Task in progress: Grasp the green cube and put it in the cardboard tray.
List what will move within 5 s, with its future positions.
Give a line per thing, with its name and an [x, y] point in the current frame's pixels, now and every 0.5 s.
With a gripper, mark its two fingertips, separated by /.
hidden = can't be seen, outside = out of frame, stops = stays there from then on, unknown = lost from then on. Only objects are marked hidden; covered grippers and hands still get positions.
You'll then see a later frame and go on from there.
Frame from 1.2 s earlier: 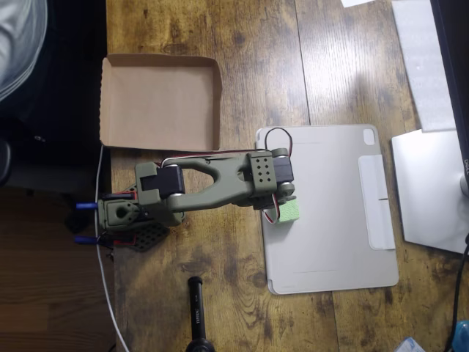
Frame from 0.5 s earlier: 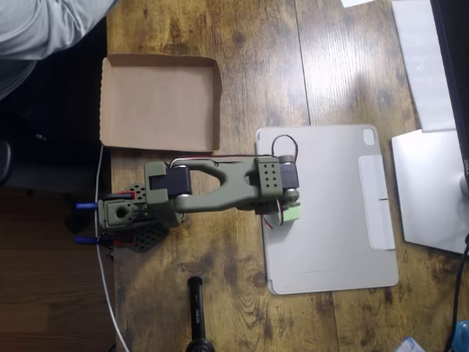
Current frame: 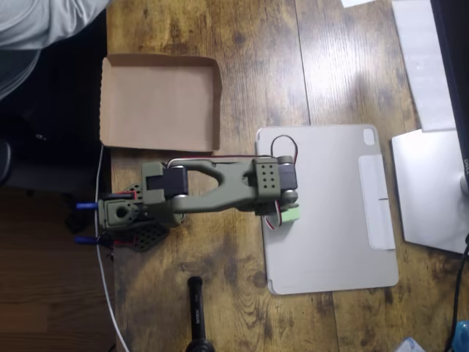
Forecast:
green cube: [288, 209] [288, 209] [288, 209] [286, 210] [286, 210] [286, 210] [286, 210] [266, 192] [234, 161] [201, 131] [189, 119]
olive green robot gripper: [276, 204]/[269, 205] [293, 203]/[273, 205] [311, 207]/[277, 208] [303, 207]/[274, 209] [297, 208]/[275, 210] [297, 208]/[275, 210] [297, 208]/[275, 210] [276, 187]/[257, 194] [242, 153]/[227, 167] [208, 118]/[197, 141] [220, 129]/[204, 149]

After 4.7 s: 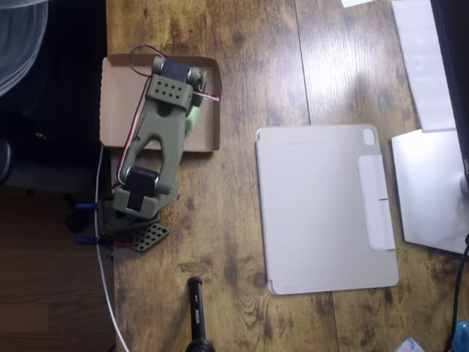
olive green robot gripper: [195, 104]/[185, 130] [237, 146]/[218, 162] [270, 179]/[245, 188] [273, 192]/[261, 194] [274, 198]/[267, 199] [277, 199]/[271, 200] [278, 199]/[272, 199] [278, 202]/[272, 202] [278, 205]/[273, 205] stops

